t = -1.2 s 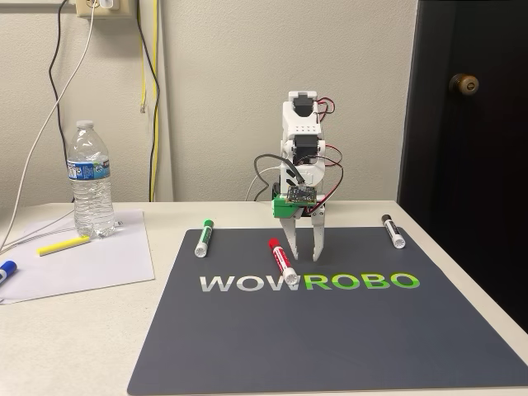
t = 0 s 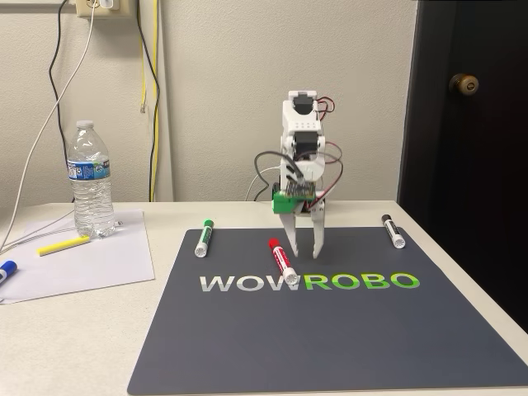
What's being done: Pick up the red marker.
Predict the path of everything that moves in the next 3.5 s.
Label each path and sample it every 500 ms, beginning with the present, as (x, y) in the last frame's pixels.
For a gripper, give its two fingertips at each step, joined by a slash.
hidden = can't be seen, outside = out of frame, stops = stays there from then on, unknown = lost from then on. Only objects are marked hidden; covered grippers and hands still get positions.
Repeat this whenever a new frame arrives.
red marker: (283, 262) (283, 262) (283, 262) (283, 262) (282, 262) (283, 261) (289, 252) (305, 211)
white robot gripper: (296, 257)/(315, 258) (281, 248)/(315, 248) (268, 245)/(313, 244) (268, 264)/(305, 263) (276, 266)/(292, 267) (276, 266)/(291, 267) (281, 257)/(296, 258) (296, 217)/(312, 218)

